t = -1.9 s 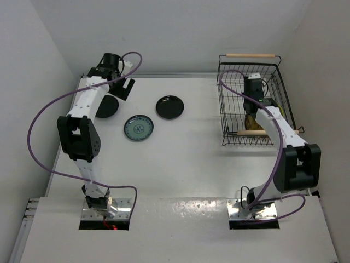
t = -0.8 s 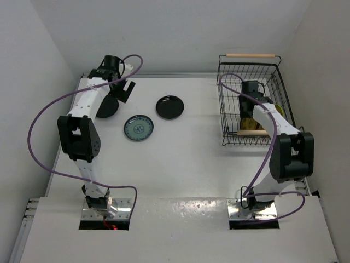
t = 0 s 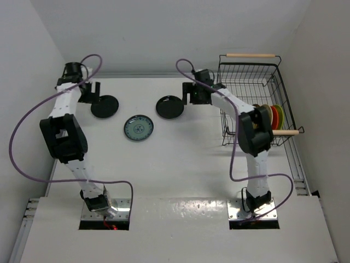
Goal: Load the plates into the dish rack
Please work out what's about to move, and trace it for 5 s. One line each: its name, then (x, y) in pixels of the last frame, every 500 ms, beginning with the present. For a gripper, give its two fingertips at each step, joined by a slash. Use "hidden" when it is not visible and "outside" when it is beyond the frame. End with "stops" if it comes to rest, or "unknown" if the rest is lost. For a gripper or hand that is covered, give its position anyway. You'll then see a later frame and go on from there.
black plate: (170, 107) (168, 107) (175, 96) (215, 97) (242, 113) (242, 117) stops
black plate: (104, 106) (104, 106) (104, 106) (104, 106) (104, 106) (104, 106) (104, 106) (104, 106) (104, 106) (115, 107) (143, 96)
robot's left gripper: (78, 102)/(97, 104) (77, 115)/(95, 115) (77, 114)/(95, 115) (77, 113)/(95, 113) (78, 112)/(96, 112) (78, 112)/(96, 112) (78, 112)/(96, 112) (79, 112)/(96, 112) (88, 113)/(103, 112) (107, 109)/(107, 109) (121, 79)/(121, 79)
robot's right gripper: (184, 102)/(198, 102) (178, 105)/(183, 107) (181, 105)/(182, 105) (239, 67)/(240, 67) (253, 107)/(254, 107) (254, 104)/(255, 104) (251, 108)/(252, 107) (241, 115)/(253, 109) (238, 103)/(254, 98) (238, 100)/(256, 95) (195, 98)/(213, 90)

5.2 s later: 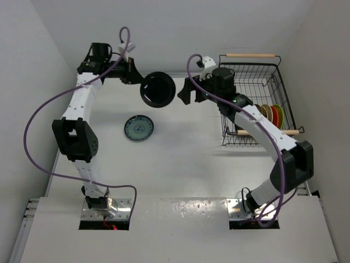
black plate: (157, 89) (169, 96) (204, 87) (242, 111) (238, 116) stops
blue-green patterned plate: (138, 128) (138, 128) (138, 128) (138, 128) (138, 128) (138, 128) (138, 128) (137, 128) (139, 124) (162, 99) (227, 83)
robot's left gripper: (144, 80)/(144, 80) (152, 88)/(152, 88) (125, 80)/(141, 86) (112, 92)/(129, 99) (111, 99)/(127, 105) (112, 110)/(128, 117) (107, 111)/(123, 116) (98, 116)/(115, 120) stops
robot's right gripper: (179, 94)/(195, 88) (175, 97)/(176, 96) (226, 80)/(227, 80) (252, 107)/(253, 107) (245, 115)/(246, 115) (235, 114)/(251, 111) (178, 93)/(190, 90) (152, 123)/(160, 124) (147, 129)/(148, 129) (178, 87)/(178, 87) (248, 92)/(248, 92)

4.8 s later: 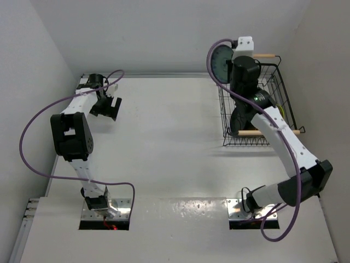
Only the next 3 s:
blue-green patterned plate: (222, 64) (233, 110) (234, 117) stops
robot's left gripper: (98, 116)/(115, 120) (99, 116)/(116, 120) (100, 116)/(116, 119) (100, 116)/(116, 119) (100, 115)/(117, 119) (106, 111)/(122, 115) (112, 115)/(127, 120)
robot's right gripper: (237, 66)/(237, 66) (248, 103)/(249, 103) (243, 114)/(244, 114) (238, 114)/(250, 113) (263, 109)/(287, 117) (253, 162)/(272, 176) (253, 162)/(269, 177)

